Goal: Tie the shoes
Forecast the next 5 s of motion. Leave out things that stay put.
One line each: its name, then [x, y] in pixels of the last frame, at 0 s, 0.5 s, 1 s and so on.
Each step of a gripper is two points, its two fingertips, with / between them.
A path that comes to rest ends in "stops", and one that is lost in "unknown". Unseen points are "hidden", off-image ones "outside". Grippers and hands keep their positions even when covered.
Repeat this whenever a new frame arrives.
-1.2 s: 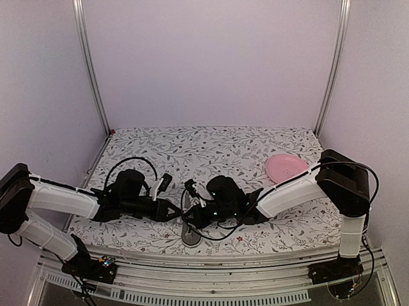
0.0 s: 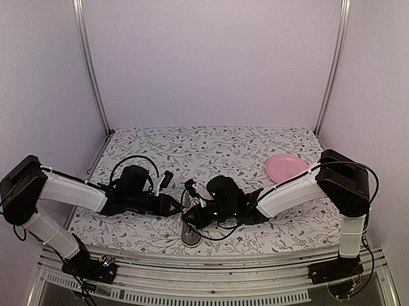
robot's right gripper: [183, 218]/[184, 217] [183, 218]/[184, 217] [183, 218]/[184, 217] [183, 218]/[184, 217] [183, 218]/[186, 216] [187, 214]/[195, 210] [179, 216]/[187, 209] [176, 222]/[182, 214] [177, 221]/[181, 215] [179, 219]/[180, 218] [192, 207]/[192, 206]

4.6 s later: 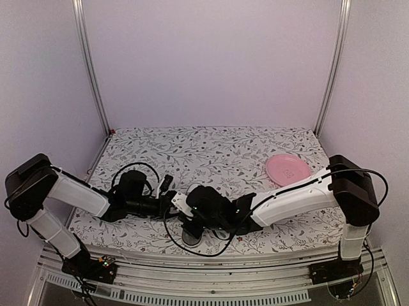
robot's left gripper: [185, 211]/[185, 211] [181, 210]/[182, 210] [178, 208]/[182, 207] [182, 204]/[185, 203] [185, 209]/[188, 208] [188, 208]/[188, 208] [177, 211]/[177, 211] [162, 211]/[162, 211] [157, 210]/[158, 210] [149, 188]/[164, 184] [101, 164]/[114, 154]
robot's right gripper: [179, 218]/[180, 218] [197, 205]/[197, 204] [200, 205]/[201, 205] [199, 205]/[199, 204] [199, 205]/[199, 204] [199, 205]/[199, 205] [208, 204]/[209, 203] [214, 204]/[214, 204] [215, 204]/[215, 204] [218, 191]/[233, 189] [272, 149]/[290, 152]

